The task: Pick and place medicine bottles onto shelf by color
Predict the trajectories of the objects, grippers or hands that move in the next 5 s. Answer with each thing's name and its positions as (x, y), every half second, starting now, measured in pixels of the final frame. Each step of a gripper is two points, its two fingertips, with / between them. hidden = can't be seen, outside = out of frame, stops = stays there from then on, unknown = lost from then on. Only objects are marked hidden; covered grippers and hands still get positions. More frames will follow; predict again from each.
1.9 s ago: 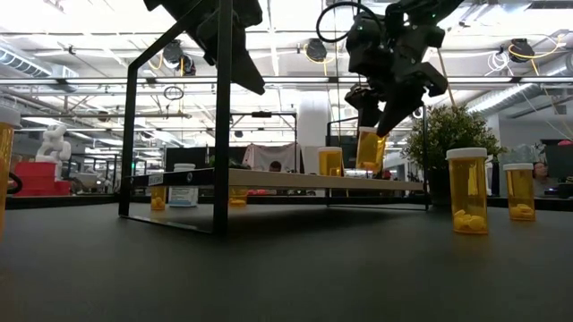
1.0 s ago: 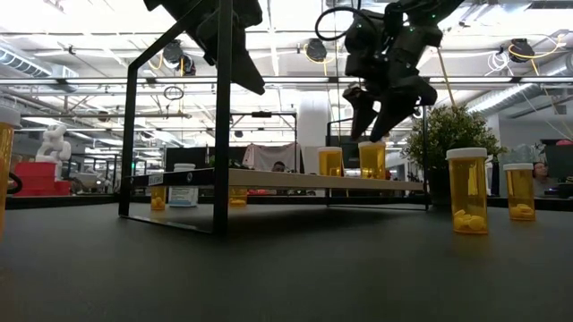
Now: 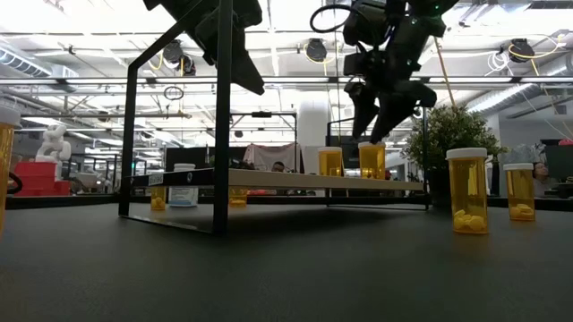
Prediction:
amber pill bottle: (520, 192) (520, 192) (520, 192) (520, 192) (520, 192) (520, 192) (518, 191) (476, 166) (408, 125) (339, 84) (317, 89)
left gripper: (261, 95)/(264, 84) (265, 88)/(267, 77) (268, 82)/(268, 69) (267, 81)/(267, 66) (266, 80)/(266, 64) (265, 81)/(266, 65) (264, 82)/(264, 66) (255, 91)/(256, 78) (240, 105)/(244, 95) (226, 119)/(232, 113) (204, 118)/(209, 113)
right gripper: (355, 139)/(373, 144) (408, 105)/(428, 98) (465, 104)/(494, 92) (489, 137)/(522, 134) (504, 164)/(537, 167) (507, 170)/(529, 174) (507, 169)/(522, 172) (467, 144)/(478, 147) (401, 105)/(410, 108) (336, 66)/(341, 69) (315, 73)/(319, 77)

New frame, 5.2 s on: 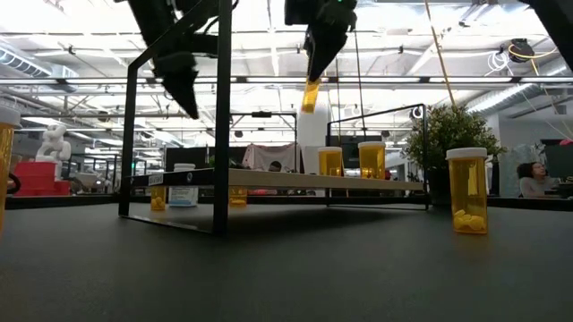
amber pill bottle: (311, 93) (302, 136) (299, 151) (302, 156) (305, 160) stops
left gripper: (195, 119)/(198, 114) (181, 106)/(184, 96) (183, 104)/(186, 98) (183, 103)/(187, 97) (184, 102)/(188, 97) (185, 101)/(189, 96) (187, 98)/(191, 93) stops
right gripper: (309, 78)/(312, 82) (297, 121)/(302, 123) (295, 136)/(299, 139) (294, 130)/(298, 133) (293, 125)/(296, 128) (292, 122)/(295, 124) outside outside outside (447, 30)/(455, 31) (445, 74)/(460, 72)

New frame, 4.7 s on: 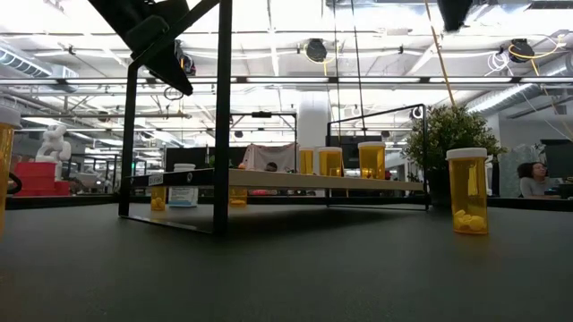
amber pill bottle: (468, 191) (468, 191) (467, 187) (465, 177) (463, 167) (434, 126) (384, 74) (366, 81) (354, 120) (346, 150) (342, 155)
right gripper: (447, 30)/(455, 31) (443, 104)/(463, 98) (442, 147)/(468, 140) (444, 144)/(467, 142) (446, 141)/(467, 145) (423, 106)/(439, 112) (380, 57)/(387, 61) (362, 69)/(367, 74) (350, 108)/(354, 112) (341, 137)/(345, 142) (338, 143)/(341, 148)

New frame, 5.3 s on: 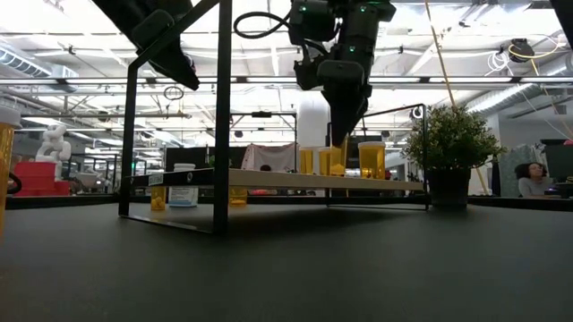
left gripper: (195, 90)/(199, 83) (195, 90)/(199, 83) (195, 90)/(199, 83) (195, 90)/(199, 83) (193, 97)/(199, 91) (189, 109)/(200, 105) (181, 138)/(198, 137) (176, 160)/(199, 160) (172, 172)/(199, 172) (170, 175)/(197, 175) (171, 175)/(196, 175)
right gripper: (335, 143)/(338, 148) (335, 143)/(338, 148) (333, 138)/(337, 143) (331, 130)/(337, 134) (343, 104)/(350, 109) (366, 68)/(371, 73) (385, 52)/(389, 57) (393, 39)/(398, 43) (396, 33)/(399, 37) stops

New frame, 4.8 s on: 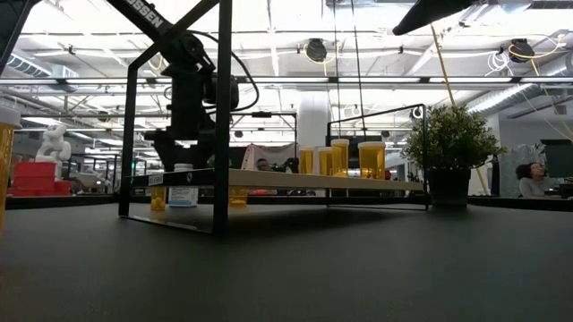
white melatonin bottle: (184, 185) (185, 185) (192, 157) (210, 120) (232, 100) (253, 94) (267, 117) (273, 148) (280, 151) stops
left gripper: (170, 175)/(196, 175) (171, 174)/(195, 174) (184, 139)/(200, 146) (206, 103)/(217, 107) (226, 86)/(238, 84) (242, 81)/(259, 76) (253, 106)/(275, 100) (259, 139)/(284, 134) (266, 142)/(290, 136) (271, 142)/(296, 136) (271, 142)/(296, 135)

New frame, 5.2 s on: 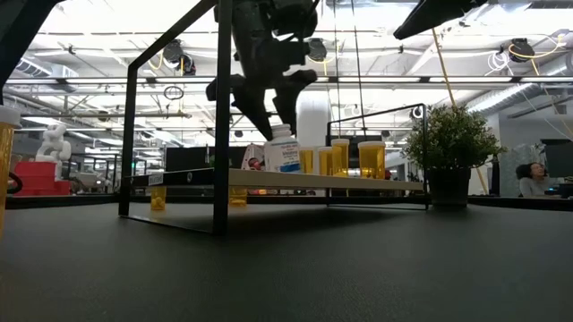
left gripper: (270, 141)/(295, 135) (266, 143)/(291, 137) (264, 141)/(291, 136) (267, 134)/(292, 128) (257, 104)/(274, 103) (250, 128)/(260, 127) (250, 140)/(258, 139) (249, 143)/(257, 142) (247, 146)/(255, 145) (249, 144)/(257, 141) (242, 142)/(252, 142)

